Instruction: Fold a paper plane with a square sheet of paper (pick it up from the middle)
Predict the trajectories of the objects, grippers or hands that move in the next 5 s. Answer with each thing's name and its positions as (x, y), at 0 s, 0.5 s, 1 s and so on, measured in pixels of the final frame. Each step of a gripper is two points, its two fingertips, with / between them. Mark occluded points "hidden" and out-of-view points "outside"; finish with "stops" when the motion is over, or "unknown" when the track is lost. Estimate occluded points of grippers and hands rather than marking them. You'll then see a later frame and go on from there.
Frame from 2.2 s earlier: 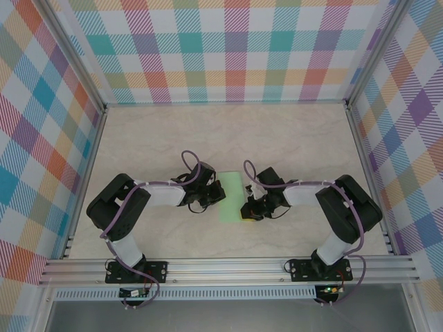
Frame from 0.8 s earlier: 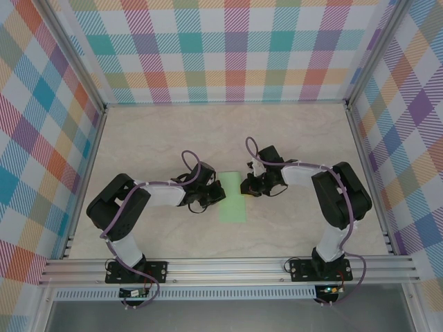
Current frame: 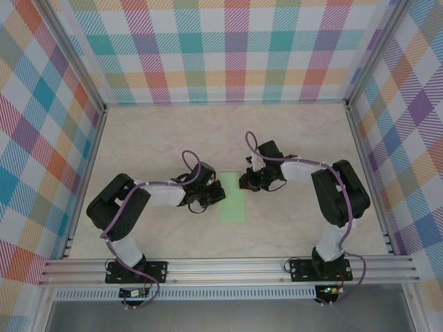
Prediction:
robot's right gripper: (239, 188)/(240, 188) (239, 189)/(240, 190) (239, 181)/(240, 181) (240, 184)/(241, 184) (238, 177)/(239, 177) (239, 179)/(240, 179) (238, 176)/(239, 176) (239, 176)/(240, 177) (240, 174)/(241, 175) (239, 171)/(240, 171) (240, 176)/(241, 177)

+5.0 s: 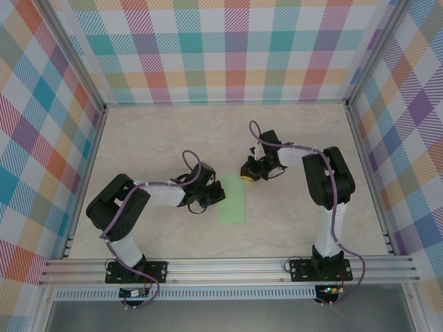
robot's left gripper: (223, 197)/(223, 197) (223, 198)/(223, 198) (223, 198)/(223, 198) (223, 198)/(223, 198) (222, 199)/(222, 199) (207, 198)/(215, 194) (207, 200)/(216, 196) (208, 202)/(217, 197) (210, 204)/(219, 198) (210, 214)/(220, 206) (214, 220)/(223, 213)
robot's right gripper: (240, 176)/(242, 177) (237, 209)/(238, 209) (239, 221)/(240, 222) (236, 215)/(237, 215) (238, 211)/(243, 212) (237, 196)/(244, 199) (237, 199)/(243, 202) stops

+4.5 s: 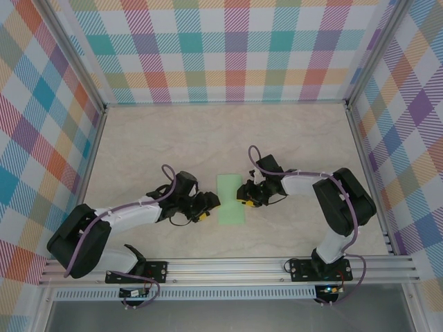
light green paper sheet: (231, 199) (231, 199) (231, 199) (231, 199) (231, 199) (231, 199) (230, 195) (229, 192) (225, 186) (219, 189) (219, 195)
robot's left gripper: (210, 214)/(220, 206) (214, 220)/(223, 213) (216, 220)/(224, 214) (219, 219)/(226, 214) (222, 217)/(230, 211) (220, 207)/(230, 200) (224, 200)/(225, 199) (220, 199)/(220, 199) (219, 174)/(219, 174) (219, 186)/(219, 186) (216, 193)/(216, 193)
robot's right gripper: (237, 200)/(242, 203) (237, 200)/(242, 203) (237, 200)/(242, 203) (237, 200)/(242, 203) (237, 200)/(242, 203) (236, 200)/(242, 203) (239, 199)/(246, 203) (249, 198)/(257, 202) (257, 192)/(265, 196) (258, 195)/(268, 200) (228, 204)/(241, 205)

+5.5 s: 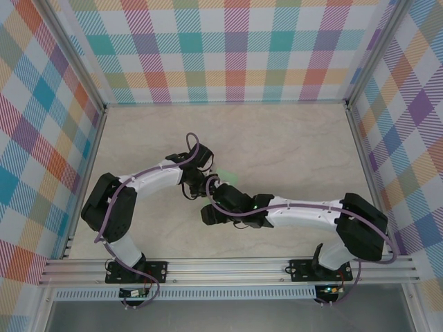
robot's left gripper: (216, 194)/(216, 194) (216, 194)/(216, 194) (216, 194)/(216, 194) (206, 194)/(218, 191) (197, 202)/(202, 201) (209, 209)/(211, 209) (208, 213)/(209, 213) stops
robot's right gripper: (205, 214)/(220, 210) (206, 211)/(219, 208) (210, 209)/(215, 208) (216, 211)/(217, 210) (223, 206)/(225, 206) (224, 206)/(226, 205) (225, 203)/(227, 203) stops

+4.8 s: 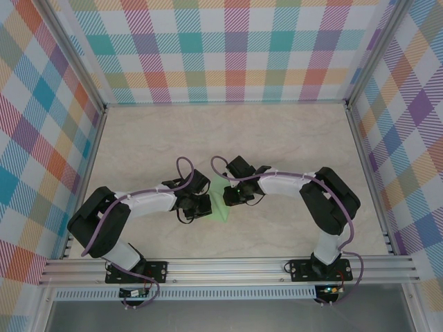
robot's left gripper: (208, 213)/(209, 213) (208, 213)/(209, 213) (207, 213)/(209, 213) (208, 213)/(209, 213) (212, 204)/(216, 202) (214, 200)/(217, 199) (215, 201)/(218, 200) (215, 201)/(218, 200) (214, 201)/(217, 200) (210, 205)/(213, 204) (210, 210)/(212, 209)
robot's right gripper: (227, 202)/(229, 201) (227, 201)/(230, 201) (227, 200)/(229, 199) (228, 200)/(235, 199) (222, 214)/(233, 211) (215, 214)/(228, 211) (215, 212)/(227, 209) (219, 209)/(227, 207) (224, 208)/(226, 208) (225, 206)/(227, 205) (226, 205)/(227, 205)

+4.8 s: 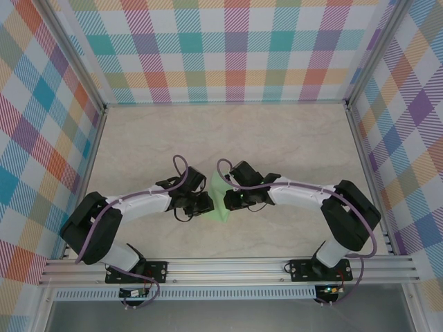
robot's left gripper: (209, 210)/(212, 209) (210, 212)/(212, 211) (208, 213)/(210, 212) (207, 213)/(209, 212) (207, 213)/(209, 213) (207, 213)/(209, 212) (207, 213)/(209, 212) (207, 212)/(209, 212) (206, 203)/(206, 203) (214, 197)/(214, 197) (216, 197)/(216, 197)

